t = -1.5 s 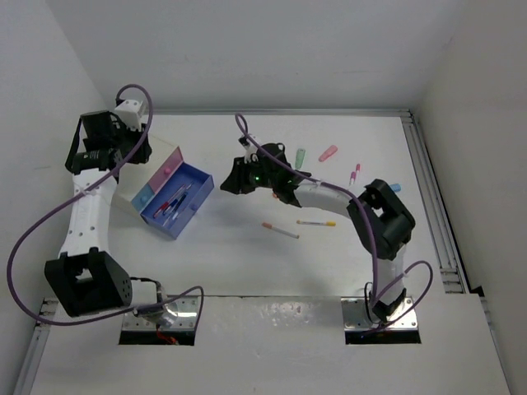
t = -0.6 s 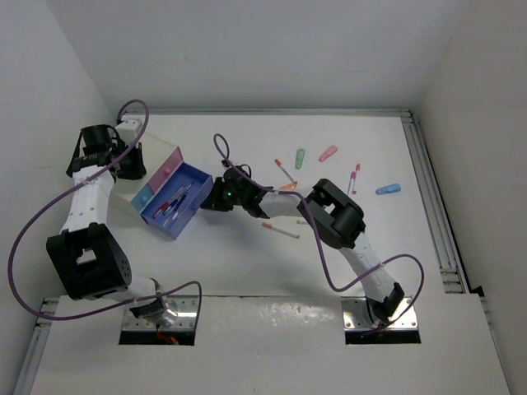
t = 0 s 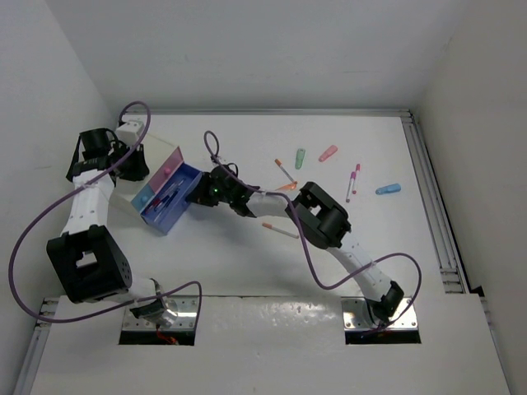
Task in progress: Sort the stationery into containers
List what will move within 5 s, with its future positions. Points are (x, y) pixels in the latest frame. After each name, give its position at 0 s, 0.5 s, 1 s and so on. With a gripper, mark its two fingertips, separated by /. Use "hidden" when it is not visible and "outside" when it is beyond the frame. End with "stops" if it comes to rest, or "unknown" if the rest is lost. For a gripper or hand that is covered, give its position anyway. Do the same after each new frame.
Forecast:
robot's right gripper: (187, 199)/(188, 199) (179, 193)/(180, 194) (172, 186)/(174, 187) (181, 196)/(184, 196) (175, 180)/(179, 178) (170, 182)/(176, 181) (168, 178)/(174, 176) (167, 175)/(172, 173) (165, 169)/(170, 167) (165, 173)/(170, 171) (168, 172)/(168, 172)

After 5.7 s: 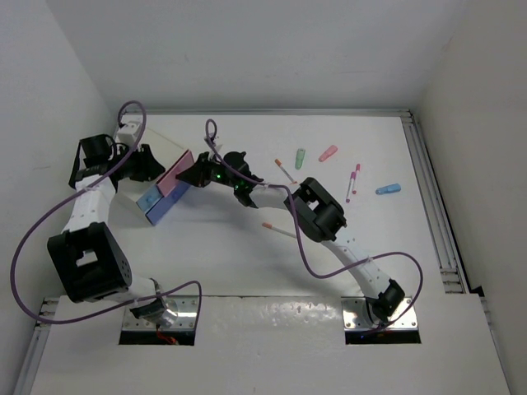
pink drawer: (175, 173) (175, 173) (178, 175) (180, 175) (184, 176) (189, 177) stops
robot's left gripper: (156, 169)/(164, 170) (148, 170)/(161, 175) (148, 166)/(162, 171) (157, 161)/(171, 168) (157, 155)/(172, 160) (162, 153)/(177, 158) (162, 148)/(178, 152) (164, 107)/(185, 117) (173, 144)/(194, 155) (158, 149)/(184, 159) (151, 155)/(178, 163)
robot's right gripper: (179, 175)/(180, 175) (181, 177)/(182, 176) (185, 180)/(186, 180) (186, 182)/(187, 182) (197, 188)/(198, 187) (205, 190)/(207, 189) (203, 198)/(210, 195) (245, 182)/(254, 175) (288, 226)/(293, 217) (287, 234)/(294, 221) (283, 235)/(289, 225)

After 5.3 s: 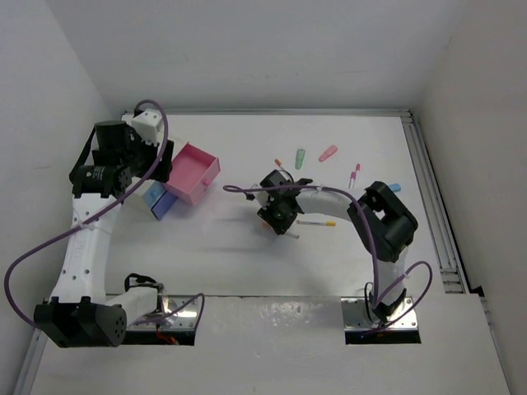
peach-capped white marker: (281, 230) (269, 218) (221, 164) (199, 156) (189, 171) (187, 175) (187, 175) (187, 175) (187, 175) hidden hidden
yellow-capped white marker: (316, 223) (316, 223) (316, 223) (316, 223) (316, 223) (316, 223) (316, 223) (316, 223) (317, 219) (291, 210) (267, 215)
robot's left gripper: (143, 158)/(170, 166) (141, 160)/(166, 166) (142, 154)/(168, 159) (136, 150)/(163, 154) (136, 149)/(163, 153) (142, 146)/(168, 152) (159, 143)/(183, 152) (164, 148)/(188, 158) (176, 150)/(197, 162) (214, 171)/(229, 187) (247, 195)/(258, 212)
robot's right gripper: (278, 233)/(282, 227) (269, 227)/(270, 226) (218, 156)/(219, 156) (196, 157)/(197, 157) (187, 154)/(193, 156) (225, 145)/(230, 145) (316, 217)/(320, 213) (329, 223)/(333, 217) (326, 225)/(327, 223) (303, 211)/(303, 211) (279, 211)/(278, 211)

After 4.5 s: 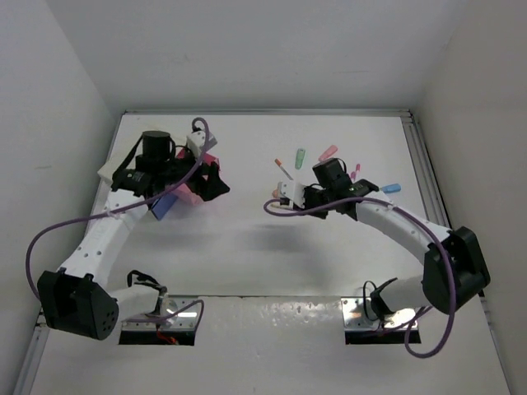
yellow-capped white marker: (291, 210) (267, 215) hidden (221, 158) (200, 167) (195, 174) (198, 177) stops
orange-capped white marker: (286, 171) (286, 171) (286, 171) (286, 171) (286, 171) (286, 171) (286, 171) (281, 161) (260, 139) (234, 140) (225, 146)
robot's left gripper: (214, 171)/(229, 187) (247, 195)/(258, 212) (262, 213)/(265, 219) (221, 165)/(224, 166) (182, 160)/(185, 161) (172, 157)/(194, 165) (172, 146)/(194, 154) (177, 144)/(199, 151) (203, 146)/(220, 148) (213, 128)/(223, 129) (225, 129)/(225, 129)
robot's right gripper: (303, 211)/(303, 211) (279, 211)/(278, 211) (276, 205)/(276, 205) (296, 196)/(298, 182) (290, 165)/(297, 159) (281, 166)/(288, 162) (284, 173)/(289, 169) (283, 173)/(283, 172) (254, 130)/(255, 130) (234, 137)/(234, 137) (224, 146)/(226, 145)

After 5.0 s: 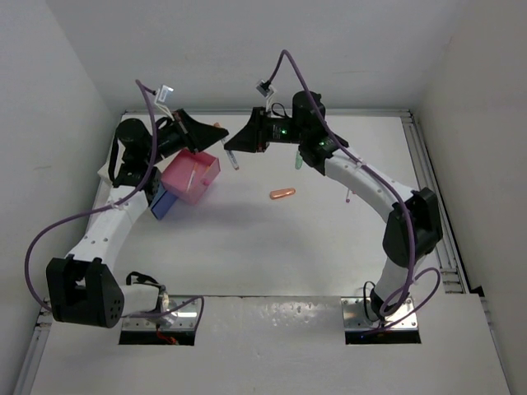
orange-capped white marker: (226, 146) (188, 142) (180, 167) (183, 169) (190, 171) stops
magenta-capped white marker: (351, 187) (351, 187) (351, 187) (351, 187) (351, 187) (347, 187) (332, 184) (269, 154) (235, 165) (200, 153) (184, 175)
robot's left gripper: (225, 129)/(225, 129) (190, 127)/(193, 129) (186, 156)/(189, 158) (189, 155)/(194, 157) (187, 137)/(204, 147) (186, 132)/(204, 142) (188, 131)/(207, 140) (224, 145)/(237, 152) (240, 141)/(244, 144) (208, 117)/(211, 118) (186, 148)/(198, 155)
robot's right gripper: (224, 146)/(226, 145) (287, 150)/(293, 151) (325, 163)/(333, 164) (341, 181)/(350, 182) (347, 190)/(354, 191) (347, 198)/(352, 199) (332, 198)/(333, 198) (272, 171)/(272, 170) (242, 179)/(243, 179) (282, 153)/(294, 153) (331, 163)/(343, 165)

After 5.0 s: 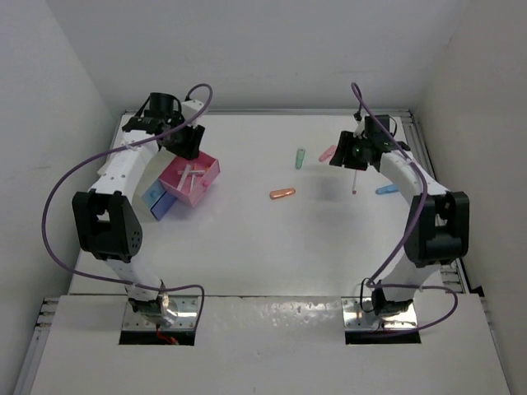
orange-capped white marker: (193, 172) (198, 162) stops
pink-capped white marker: (356, 179) (356, 179) (356, 179) (353, 176) (350, 174) (299, 145) (242, 161) (211, 146) (192, 157) (194, 171) (195, 177)
robot's left gripper: (186, 148)/(198, 155) (180, 129)/(201, 139) (182, 125)/(202, 134) (182, 126)/(203, 136) (183, 125)/(204, 134) (212, 134)/(226, 139) (233, 137)/(243, 142) (222, 133)/(225, 133) (192, 145)/(195, 147) (180, 141)/(201, 151) (144, 133)/(165, 138)
robot's right gripper: (331, 163)/(343, 165) (345, 172)/(356, 173) (351, 174)/(359, 175) (353, 180)/(358, 180) (351, 179)/(351, 179) (280, 143)/(280, 143) (242, 160)/(243, 160) (239, 161)/(246, 157) (260, 162)/(262, 161) (255, 167)/(255, 167) (218, 179)/(219, 179)

